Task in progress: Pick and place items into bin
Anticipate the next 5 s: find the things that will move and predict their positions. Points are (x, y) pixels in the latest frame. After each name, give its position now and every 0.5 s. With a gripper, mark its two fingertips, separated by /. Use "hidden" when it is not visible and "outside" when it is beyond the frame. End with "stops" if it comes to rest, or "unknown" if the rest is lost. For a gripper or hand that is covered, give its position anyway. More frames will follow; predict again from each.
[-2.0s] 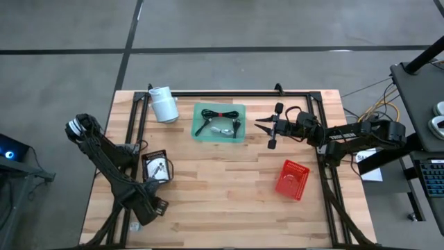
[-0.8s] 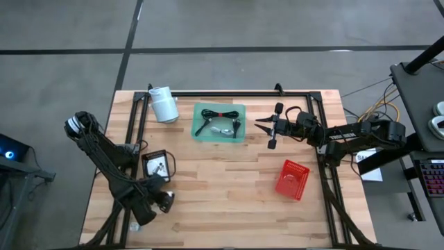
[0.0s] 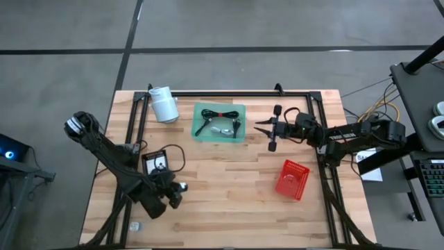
small black bottle with white cap: (182, 187) (197, 181) (206, 173) (215, 165) (220, 161) (225, 157) (227, 156) (228, 157) (235, 157) (244, 156) (252, 156)
robot's left gripper: (179, 186)/(183, 190) (195, 178)/(198, 183) (210, 166)/(212, 172) (213, 161)/(215, 167) (217, 155)/(219, 161) (222, 152)/(225, 157) (225, 152)/(227, 158) (227, 153)/(229, 159) (227, 152)/(229, 160) (221, 152)/(223, 165) (216, 149)/(218, 161)
robot's right gripper: (253, 127)/(254, 124) (251, 148)/(251, 139) (245, 163)/(244, 156) (230, 164)/(229, 157) (230, 165)/(229, 159) (230, 165)/(228, 159) (229, 162)/(228, 156) (229, 162)/(228, 157) (229, 157)/(228, 153) (233, 146)/(234, 141) (249, 155)/(250, 149)

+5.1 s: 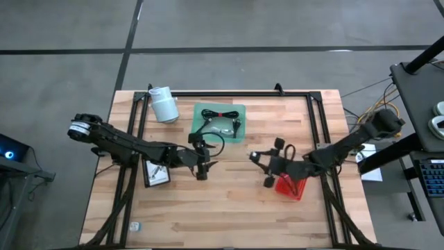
small black bottle with white cap: (254, 156) (272, 166) hidden hidden hidden hidden hidden (289, 175) stops
robot's left gripper: (216, 146)/(218, 159) (215, 145)/(217, 158) (215, 146)/(217, 158) (214, 146)/(216, 158) (214, 146)/(216, 158) (215, 146)/(217, 158) (215, 146)/(217, 158) (210, 154)/(212, 166) (191, 182)/(197, 191) (168, 210)/(178, 216) (142, 229)/(155, 232)
robot's right gripper: (252, 158)/(254, 152) (270, 167)/(272, 161) (296, 178)/(298, 172) (299, 179)/(302, 174) (298, 180)/(302, 172) (271, 178)/(273, 170) (253, 178)/(253, 171) (252, 162)/(252, 156) (251, 144)/(253, 139) (250, 134)/(252, 130) (251, 128)/(253, 124)

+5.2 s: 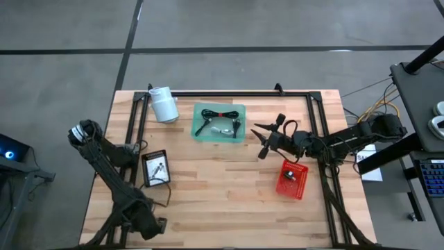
robot's left gripper: (135, 235)/(149, 237) (131, 236)/(144, 239) (128, 236)/(141, 240) (124, 237)/(137, 241) (123, 238)/(135, 242) (128, 236)/(140, 241) (138, 222)/(147, 230) (135, 221)/(145, 230) (134, 224)/(143, 232) (136, 226)/(142, 232) (153, 219)/(157, 223)

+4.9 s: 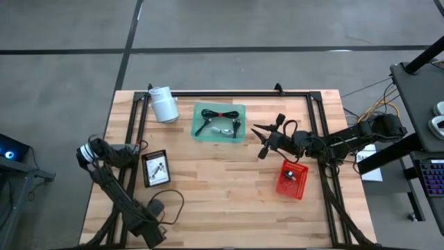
small blue and white container: hidden hidden hidden (202, 176) (209, 178) (214, 179) (217, 180) (218, 180) (218, 176) (232, 165) (257, 172)
robot's left gripper: (143, 224)/(148, 228) (182, 189)/(185, 196) (194, 178)/(197, 184) (204, 172)/(208, 179) (213, 176)/(216, 182) (217, 173)/(220, 180) (220, 176)/(222, 183) (220, 176)/(222, 183) (218, 172)/(221, 184) (206, 161)/(208, 174) (205, 155)/(208, 168)
robot's right gripper: (251, 128)/(252, 125) (246, 149)/(247, 146) (242, 171)/(241, 167) (223, 180)/(221, 175) (219, 183)/(218, 179) (219, 183)/(218, 179) (219, 183)/(217, 179) (218, 182)/(217, 180) (217, 174)/(216, 171) (227, 163)/(227, 159) (256, 169)/(257, 162)

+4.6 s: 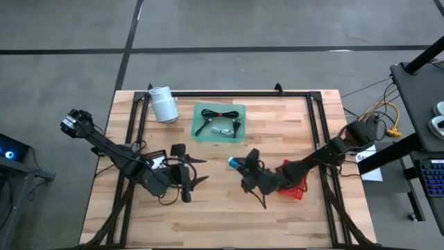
small blue and white container: (234, 162) (263, 174) (283, 184) hidden hidden (291, 184) stops
robot's left gripper: (206, 160)/(208, 174) (205, 153)/(208, 166) (206, 149)/(209, 162) (206, 149)/(209, 161) (207, 140)/(211, 152) (213, 141)/(216, 152) (211, 136)/(212, 144) (189, 136)/(189, 136) (178, 139)/(178, 139) stops
robot's right gripper: (233, 163)/(233, 158) (262, 173)/(263, 167) (287, 187)/(288, 180) (291, 192)/(293, 183) (274, 176)/(276, 167) (251, 176)/(251, 170) (249, 146)/(249, 144) (260, 142)/(260, 140) (263, 142)/(263, 140) (268, 142)/(268, 142) (273, 149)/(273, 149)

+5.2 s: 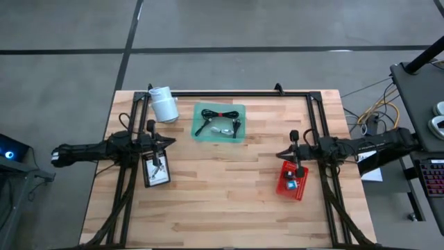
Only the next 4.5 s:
robot's right gripper: (275, 156)/(275, 156) (280, 150)/(280, 150) stops

